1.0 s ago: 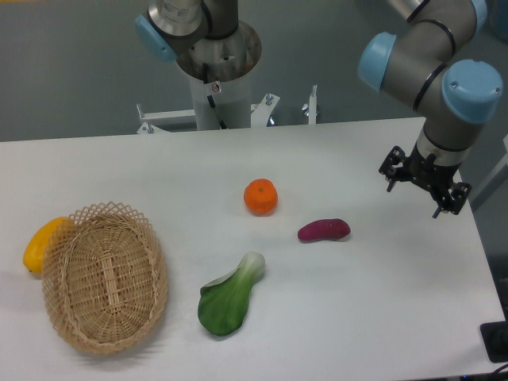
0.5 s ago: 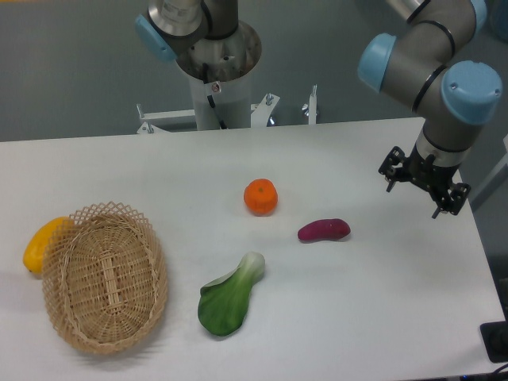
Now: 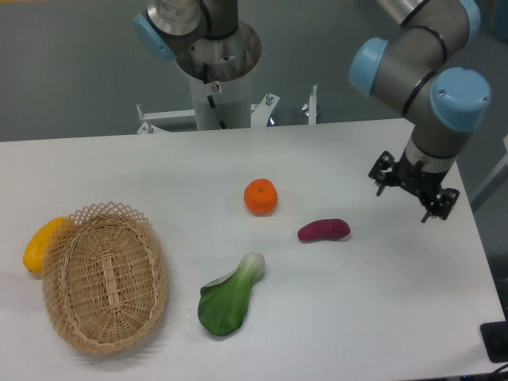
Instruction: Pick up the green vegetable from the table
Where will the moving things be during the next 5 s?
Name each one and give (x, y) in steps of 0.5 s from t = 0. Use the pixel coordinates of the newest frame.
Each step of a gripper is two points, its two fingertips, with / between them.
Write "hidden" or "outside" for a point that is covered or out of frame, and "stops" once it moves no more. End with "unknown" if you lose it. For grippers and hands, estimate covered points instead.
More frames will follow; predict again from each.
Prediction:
green bok choy: (230, 297) (230, 297) (230, 297) (230, 297) (230, 297) (229, 298) (232, 295) (253, 290) (301, 277) (342, 260) (361, 251)
gripper: (424, 217)/(383, 193) (372, 238)/(330, 216) (310, 269)/(271, 248) (268, 278)/(232, 257) (259, 284)/(222, 265) (260, 287)/(231, 274) (246, 280)/(246, 279) (262, 269)/(261, 269) (316, 261)/(314, 260) (360, 236)/(358, 236) (375, 228)/(373, 227)

